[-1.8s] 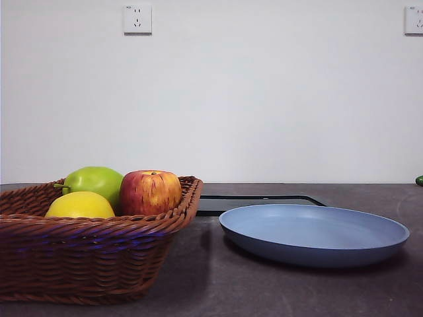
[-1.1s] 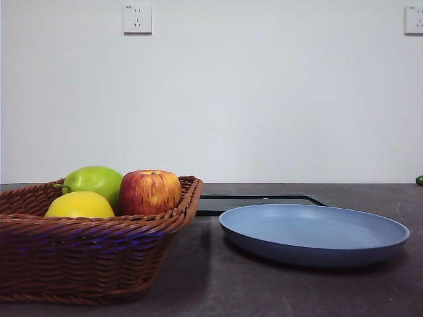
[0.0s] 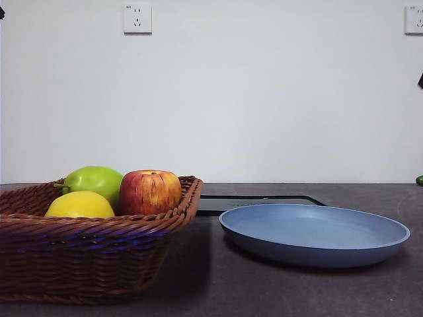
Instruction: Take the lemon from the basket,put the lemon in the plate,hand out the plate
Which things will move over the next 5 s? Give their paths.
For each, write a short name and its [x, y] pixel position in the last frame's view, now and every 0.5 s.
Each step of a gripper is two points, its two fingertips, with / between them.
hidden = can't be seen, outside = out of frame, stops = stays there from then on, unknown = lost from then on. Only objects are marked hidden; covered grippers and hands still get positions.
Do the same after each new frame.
blue plate: [314, 235] [314, 235] [314, 234] [308, 209] [307, 158] [307, 151] [306, 149] [297, 149] [262, 149] [235, 128] [240, 102]
yellow lemon: [80, 217] [80, 217] [80, 217] [80, 217] [80, 217] [80, 217] [75, 217] [120, 121] [201, 16] [233, 39] [243, 76]
left gripper: outside outside outside [0, 32]/[22, 11] [15, 103]/[76, 82] [34, 195]/[106, 186] [42, 225]/[107, 225] [102, 140]/[152, 133] [193, 46]/[236, 23] [221, 67]/[268, 51] [221, 91]/[273, 85]
right gripper: outside outside [365, 221]/[407, 239] [374, 206]/[383, 213] [371, 158]/[380, 164] [371, 150]/[380, 156] [370, 148]/[378, 154] [362, 149]/[370, 154] [334, 151]/[344, 156] [314, 128]/[325, 134] [318, 98]/[328, 106]

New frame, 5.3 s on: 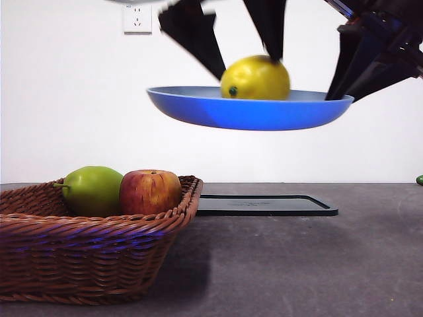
blue plate: [250, 108] [265, 133] [256, 163] [255, 185] [260, 194] stops
yellow lemon: [255, 83] [289, 116] [270, 153] [266, 178] [271, 186] stops
left gripper: [225, 82]/[278, 63] outside outside outside outside outside [53, 9]/[89, 0] outside outside outside outside
right gripper: [325, 105]/[336, 112] [326, 126]/[333, 131] [304, 159]/[309, 164] [303, 172]/[315, 178] [310, 164]/[335, 172] outside outside outside outside outside outside

